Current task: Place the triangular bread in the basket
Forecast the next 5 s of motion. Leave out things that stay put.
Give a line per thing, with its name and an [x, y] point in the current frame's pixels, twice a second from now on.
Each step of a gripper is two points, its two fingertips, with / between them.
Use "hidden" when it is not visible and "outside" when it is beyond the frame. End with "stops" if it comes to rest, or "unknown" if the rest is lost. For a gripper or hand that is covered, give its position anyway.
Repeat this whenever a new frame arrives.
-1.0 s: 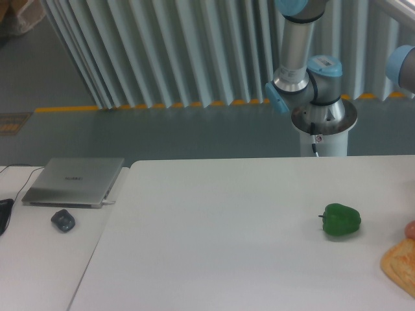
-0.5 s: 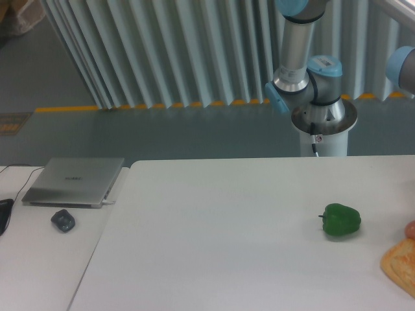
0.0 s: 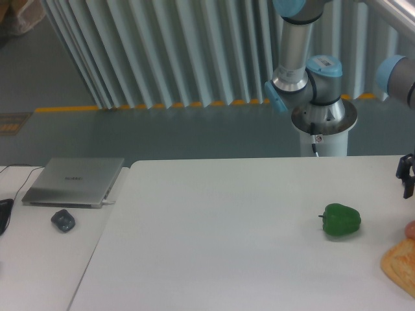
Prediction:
triangular toasted bread: [405, 267] [405, 267] [405, 267] [405, 267] [405, 267] [405, 267] [406, 264] [411, 253] hidden hidden hidden
gripper: outside/[411, 199] outside/[390, 216] outside/[380, 227] outside/[383, 231] outside/[387, 244] outside/[393, 252] [414, 266]/[413, 266] outside outside outside outside

